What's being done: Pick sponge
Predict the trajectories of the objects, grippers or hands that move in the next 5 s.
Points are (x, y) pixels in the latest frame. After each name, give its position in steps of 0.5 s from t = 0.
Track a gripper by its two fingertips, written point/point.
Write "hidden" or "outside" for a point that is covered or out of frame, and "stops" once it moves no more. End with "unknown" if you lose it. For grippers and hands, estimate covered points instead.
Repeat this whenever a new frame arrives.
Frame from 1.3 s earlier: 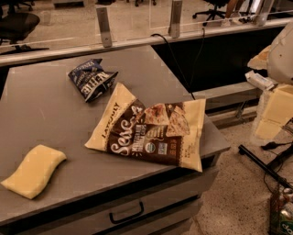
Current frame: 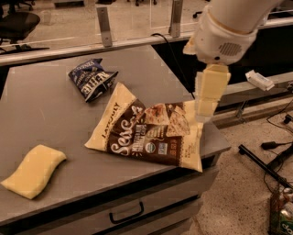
robot gripper: (203, 120)/(187, 51) (159, 122)/(135, 59) (123, 130)/(91, 73) (97, 143)/(57, 90) (88, 157)/(39, 108) (82, 156)/(30, 108) (75, 159)/(20, 115) (67, 165)/(10, 124) (66, 178)/(8, 139) (62, 178)/(20, 147) (58, 178)/(32, 154)

